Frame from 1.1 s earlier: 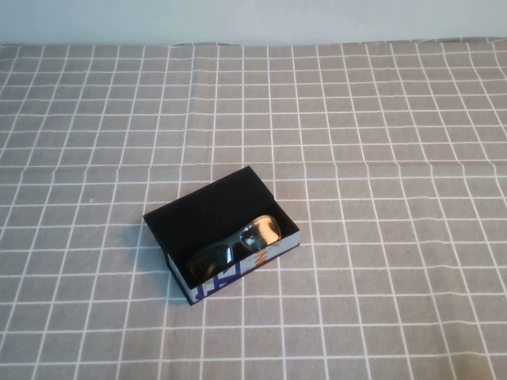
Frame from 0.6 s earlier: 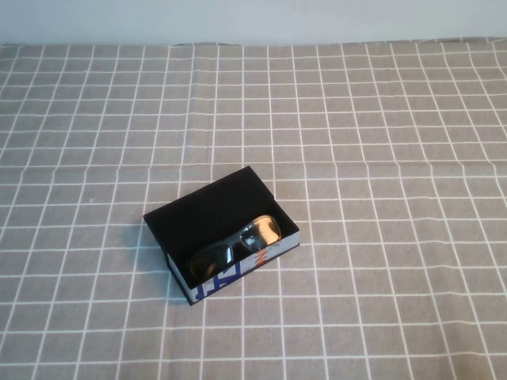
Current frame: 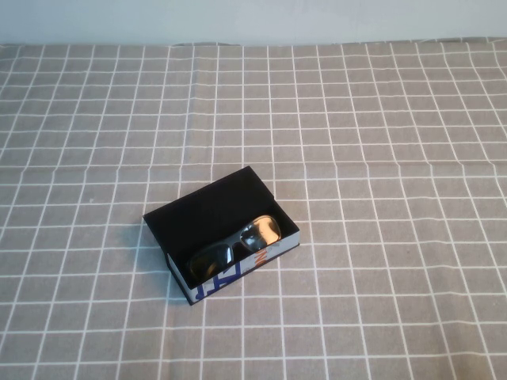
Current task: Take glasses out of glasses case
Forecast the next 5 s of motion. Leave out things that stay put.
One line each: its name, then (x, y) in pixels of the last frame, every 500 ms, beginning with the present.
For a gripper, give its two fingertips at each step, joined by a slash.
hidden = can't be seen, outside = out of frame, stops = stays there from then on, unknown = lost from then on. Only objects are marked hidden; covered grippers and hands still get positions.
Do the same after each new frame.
black sunglasses: (234, 248) (234, 248) (234, 248) (235, 249) (236, 254) (237, 256) (237, 256) (237, 256) (237, 256) (234, 242) (231, 227)
robot's right gripper: outside outside outside (488, 232)/(488, 232) (322, 176)/(322, 176) (245, 249)/(243, 239) (235, 239)/(227, 221) (240, 251)/(231, 233) (241, 253)/(234, 239) (244, 256)/(238, 245) (244, 253)/(242, 249)

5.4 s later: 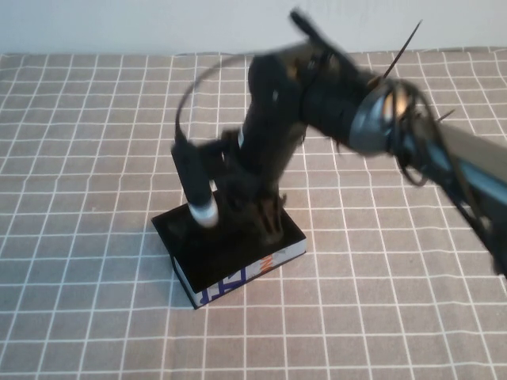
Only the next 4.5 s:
black sunglasses: (228, 215) (278, 230) (329, 245) (351, 265) (346, 275) stops
robot's right gripper: (235, 218)/(234, 217) (265, 140)/(265, 139) (356, 213)/(357, 212) (349, 252)/(350, 252) (348, 261)/(354, 261) (379, 266)/(399, 264) (429, 254)/(429, 254) (487, 258)/(487, 258) outside outside

